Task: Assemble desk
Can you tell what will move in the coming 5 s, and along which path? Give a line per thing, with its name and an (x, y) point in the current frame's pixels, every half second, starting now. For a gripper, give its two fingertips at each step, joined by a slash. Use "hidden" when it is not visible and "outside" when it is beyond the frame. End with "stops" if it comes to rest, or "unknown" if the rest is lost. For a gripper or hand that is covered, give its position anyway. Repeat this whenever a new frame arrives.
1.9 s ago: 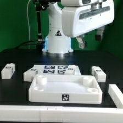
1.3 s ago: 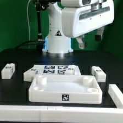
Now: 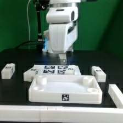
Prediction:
white square tabletop: (65, 89) (65, 89) (65, 89) (65, 89) (66, 90) (68, 91) (71, 93) (75, 95) (77, 96) (79, 97) (79, 97)
gripper: (65, 62)/(71, 55) (68, 70)/(66, 64) (61, 75)/(59, 68) (53, 85)/(54, 77) (53, 83)/(54, 79) (53, 81)/(53, 81) (56, 83)/(56, 82) (63, 87)/(63, 86) (64, 88)/(64, 86) (68, 78)/(69, 72) (87, 75)/(92, 70)

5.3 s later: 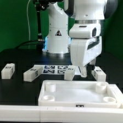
gripper: (85, 76)/(91, 70) (85, 75)/(98, 70) (87, 74)/(105, 71) (95, 72)/(114, 71) (99, 72)/(118, 71) (93, 69)/(111, 69) (91, 70)/(109, 70) (90, 71)/(108, 70) (91, 75)/(108, 75) (92, 78)/(107, 78) (96, 78)/(103, 78)

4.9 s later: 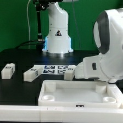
white table leg with tags: (98, 74) (96, 68) (96, 63) (96, 59) (102, 57) (109, 56) (113, 58) (111, 65) (110, 69) (112, 72) (115, 76)
gripper: (96, 78)/(103, 78) (95, 75)/(102, 75) (94, 63)/(102, 63) (94, 62)/(103, 61) (98, 54)/(108, 53) (102, 44)/(112, 44) (108, 40)/(120, 39) (104, 48)/(115, 48) (106, 51)/(116, 51) (107, 52)/(118, 52) (113, 56)/outside

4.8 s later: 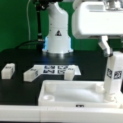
white table leg with tags: (115, 75) (116, 78) (115, 80) (115, 80) (113, 80) stops
gripper: (111, 55)/(122, 55) (112, 58)/(122, 57) (111, 60)/(122, 60) (112, 60)/(122, 60) (108, 61)/(119, 61) (102, 61)/outside (101, 52)/outside (99, 55)/(122, 55) (100, 60)/outside (101, 63)/outside (102, 67)/(121, 65)

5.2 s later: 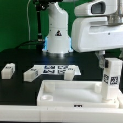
white square tabletop: (77, 97) (78, 97) (79, 97) (79, 98) stops
gripper: (106, 67)/(118, 65) (107, 66)/(117, 65) (106, 67)/(118, 66) (105, 66)/(117, 67) (107, 66)/(116, 68) (101, 66)/outside (100, 67)/outside (100, 68)/outside (107, 68)/(118, 66) (106, 67)/(118, 67) (108, 67)/(119, 68)

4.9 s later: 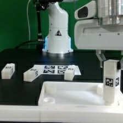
white table leg with tags: (112, 83) (113, 83) (114, 83) stops
gripper: (108, 67)/(119, 68) (109, 67)/(119, 68) (101, 67)/outside (102, 67)/outside (104, 67)/outside (111, 67)/(120, 66) (109, 67)/(121, 67) (109, 66)/(121, 68) (109, 66)/(121, 68) (103, 66)/outside (104, 68)/outside

